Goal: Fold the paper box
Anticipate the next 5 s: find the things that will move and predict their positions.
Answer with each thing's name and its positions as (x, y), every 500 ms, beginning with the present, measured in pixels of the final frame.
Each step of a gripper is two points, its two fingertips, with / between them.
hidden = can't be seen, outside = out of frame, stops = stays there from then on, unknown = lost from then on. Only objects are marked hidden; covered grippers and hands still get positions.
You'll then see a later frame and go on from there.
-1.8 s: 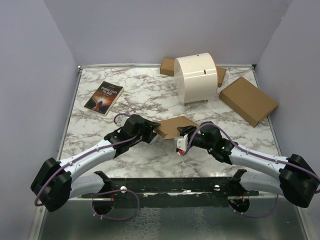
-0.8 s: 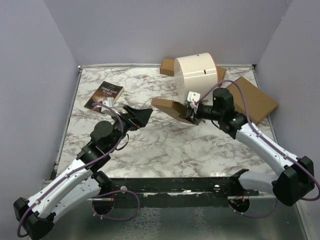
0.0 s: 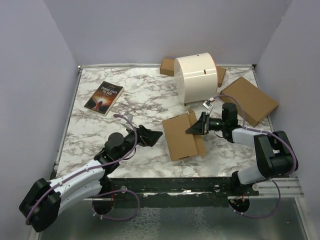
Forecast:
small brown cardboard box with flap: (183, 136) (183, 136) (184, 137) (184, 137) (184, 137) (175, 139) (172, 138) stops
robot's left gripper: (152, 130)/(162, 132) (158, 134)/(169, 132) (155, 136)/(167, 134) (157, 134)/(169, 132) (164, 133)/(175, 132) (161, 127)/(173, 126) (155, 114)/(167, 115) (144, 123)/(158, 126) (147, 131)/(159, 132) (149, 137)/(162, 138) (148, 138)/(161, 138)
robot's right gripper: (186, 131)/(187, 132) (184, 128)/(187, 132) (189, 125)/(199, 125) (200, 119)/(201, 118) (194, 134)/(194, 133) (184, 139)/(185, 137) (181, 138)/(181, 135) (190, 160)/(184, 145) (189, 166)/(184, 158) (184, 162)/(180, 155) (183, 159)/(181, 155)

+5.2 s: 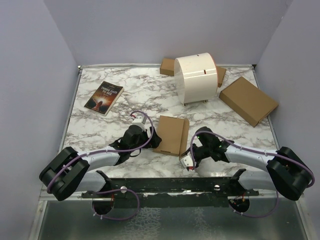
robot's right gripper: (183, 159)/(181, 155) (183, 159)/(182, 156) (183, 158)/(182, 155) (184, 156)/(183, 153) (184, 156)/(182, 152) (184, 158)/(181, 152) (182, 159)/(180, 153) (182, 156)/(181, 152) (182, 154)/(181, 152) (181, 151)/(181, 150) (180, 149)/(180, 148)

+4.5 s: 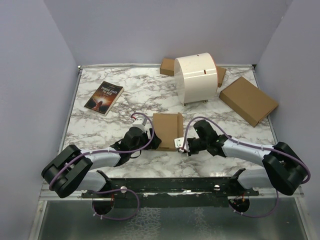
robot's left gripper: (149, 140)/(161, 140) (150, 139)/(161, 140) (150, 139)/(161, 140) (150, 139)/(161, 140) (150, 139)/(161, 140) (152, 138)/(161, 139) (152, 138)/(162, 139) (153, 137)/(162, 138) (155, 137)/(163, 138) stops
robot's right gripper: (180, 150)/(180, 149) (180, 150)/(180, 148) (181, 151)/(181, 148) (180, 149)/(180, 148) (179, 147)/(179, 146) (179, 147)/(179, 147) (179, 147)/(179, 147) (178, 147)/(178, 146) (178, 147)/(178, 146) (183, 144)/(183, 139) (187, 156)/(186, 150)

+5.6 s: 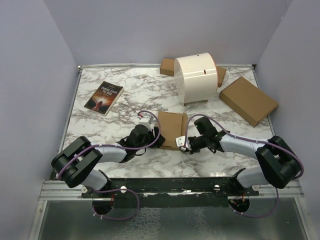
robot's left gripper: (156, 138)/(165, 139) (156, 138)/(164, 139) (156, 138)/(164, 139) (156, 136)/(166, 140) (153, 135)/(153, 135) (155, 151)/(156, 151) (151, 144)/(153, 144) (149, 129)/(152, 130) (158, 111)/(163, 113) (158, 128)/(164, 134) (174, 158)/(176, 168)
robot's right gripper: (182, 151)/(182, 149) (181, 150)/(181, 149) (180, 149)/(180, 149) (187, 144)/(187, 136) (192, 117)/(192, 116) (186, 115)/(186, 114) (188, 122)/(187, 122) (189, 144)/(189, 143) (190, 150)/(189, 149) (187, 150)/(184, 141) (189, 142)/(187, 130)

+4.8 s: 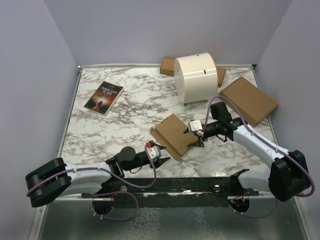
robot's left gripper: (167, 148)/(171, 158) (179, 156)/(181, 165) (181, 157)/(183, 164) (181, 158)/(181, 160) (180, 158)/(180, 159) (179, 158)/(179, 158) (177, 154)/(178, 155) (178, 152)/(178, 153) (181, 151)/(181, 152) stops
robot's right gripper: (187, 145)/(184, 133) (188, 139)/(189, 128) (189, 135)/(191, 125) (189, 135)/(191, 125) (190, 135)/(193, 127) (190, 135)/(195, 129) (191, 135)/(194, 130) (191, 133)/(193, 130) stops

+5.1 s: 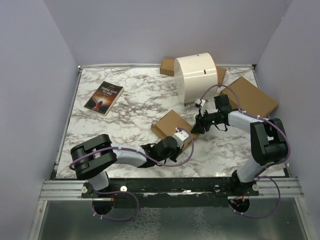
robot's left gripper: (181, 150)/(181, 151) (181, 150)/(181, 151) (180, 150)/(181, 151) (178, 149)/(180, 151) (178, 144)/(182, 148) (168, 157)/(169, 158) (175, 155)/(176, 155) (178, 152)/(179, 152) (172, 152)/(178, 156) (147, 121)/(161, 125) (152, 117)/(156, 118)
robot's right gripper: (191, 132)/(193, 128) (191, 132)/(193, 129) (191, 132)/(192, 129) (190, 133)/(192, 129) (190, 133)/(192, 130) (190, 133)/(192, 130) (190, 133)/(192, 130) (190, 133)/(192, 130) (191, 130)/(195, 122) (194, 141)/(193, 123) (203, 128)/(203, 127)

